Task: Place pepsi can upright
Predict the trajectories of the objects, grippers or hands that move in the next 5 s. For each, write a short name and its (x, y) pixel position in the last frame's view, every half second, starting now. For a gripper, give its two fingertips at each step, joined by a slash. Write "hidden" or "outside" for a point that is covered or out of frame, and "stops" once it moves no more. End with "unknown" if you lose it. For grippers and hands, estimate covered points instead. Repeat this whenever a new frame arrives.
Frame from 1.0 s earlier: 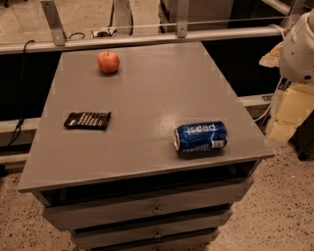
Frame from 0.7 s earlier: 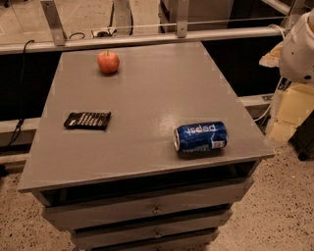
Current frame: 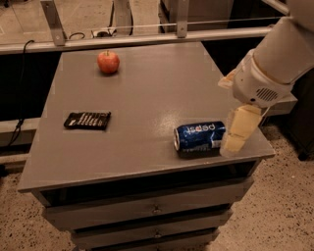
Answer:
blue pepsi can: (201, 137) (201, 137) (199, 135) (195, 132) (192, 129) (191, 113) (190, 104) (197, 106) (204, 108) (207, 111) (211, 113)
robot gripper: (227, 153)/(219, 83) (209, 163)/(203, 99) (196, 161)/(193, 107) (186, 152)/(186, 111) (176, 144)/(180, 114) (176, 125)/(180, 97) (178, 112)/(183, 88) (186, 112)/(192, 90) (194, 112)/(201, 92) (199, 115)/(205, 95) (203, 117)/(210, 98)

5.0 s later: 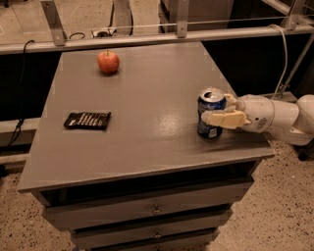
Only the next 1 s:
robot gripper: (203, 117)/(210, 98) (213, 122)/(215, 96) (237, 137)/(223, 88)

